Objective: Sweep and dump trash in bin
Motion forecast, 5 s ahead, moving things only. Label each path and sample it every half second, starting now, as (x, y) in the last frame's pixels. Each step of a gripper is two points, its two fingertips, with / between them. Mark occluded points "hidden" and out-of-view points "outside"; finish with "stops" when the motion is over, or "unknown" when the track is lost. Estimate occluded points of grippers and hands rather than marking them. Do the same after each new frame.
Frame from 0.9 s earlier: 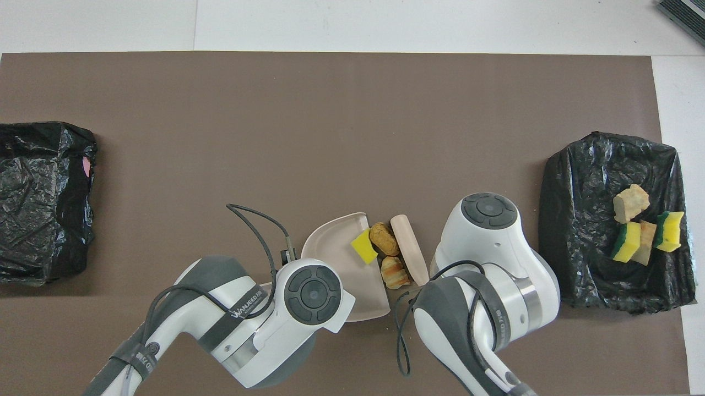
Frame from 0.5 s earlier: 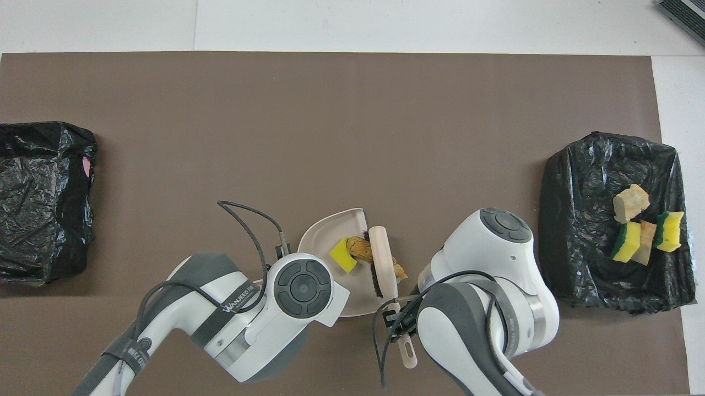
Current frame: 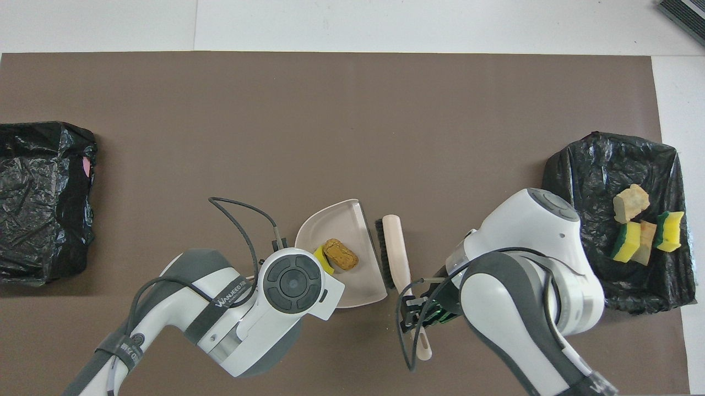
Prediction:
beige dustpan: (322, 261) (321, 263) (315, 270) (314, 272) (307, 271) (271, 255) (157, 214) (5, 185) hidden hidden hidden
beige hand brush: (404, 286) (453, 307) (404, 325) (364, 327) (367, 324) (406, 319) (387, 327) (364, 333) (366, 340) (373, 334) (375, 327)
yellow sponge piece: (323, 260) (322, 262) hidden hidden hidden (269, 254) (152, 222) (0, 205) hidden hidden hidden
brown nugget: (340, 254) (339, 257) (334, 265) (325, 265) (319, 264) (286, 249) (167, 211) (4, 185) hidden hidden (0, 183)
striped croissant piece: hidden (399, 268) (382, 266) (350, 265) (340, 265) (310, 253) (194, 214) (35, 186) hidden hidden (32, 196)
robot's left gripper: (289, 279)/(285, 265) (288, 280)/(284, 266) (279, 290)/(276, 276) (278, 291)/(275, 277) (273, 288)/(271, 273) (245, 266)/(244, 252) (108, 227)/(108, 211) outside outside outside outside
robot's right gripper: (420, 326)/(409, 327) (460, 345)/(448, 344) (408, 366)/(397, 365) (362, 374)/(351, 372) (363, 385)/(352, 383) (427, 367)/(414, 367) (388, 370)/(375, 370) (367, 375)/(355, 374) (371, 380)/(359, 380) (379, 376)/(368, 376) (387, 364)/(375, 364)

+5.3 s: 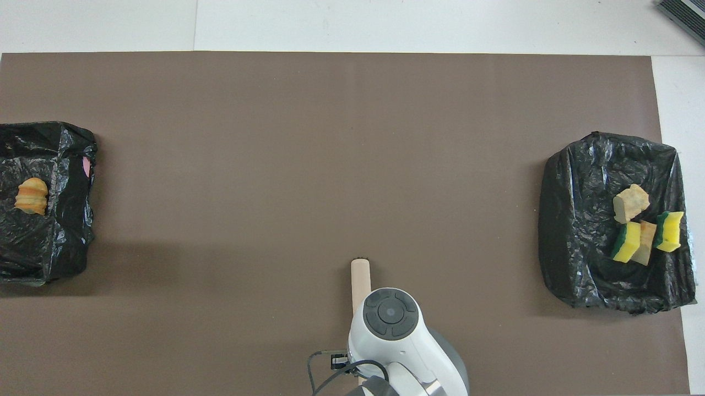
beige dustpan: hidden (75, 173) (223, 176) (301, 163) (351, 161) (368, 169) stops
robot's left gripper: outside outside (199, 208)/(187, 198) (297, 186)/(283, 182) (353, 187)/(340, 186) (378, 197)/(365, 197) (386, 188)/(349, 190) (278, 171)/(224, 172) (108, 198)/(41, 188) (65, 199)/outside (57, 195)/outside
robot's right gripper: (370, 370)/(358, 371) (375, 368)/(350, 369) (403, 307)/(357, 307) (484, 230)/(432, 228) (626, 206)/(567, 207) outside/(660, 207) outside/(665, 209) stops

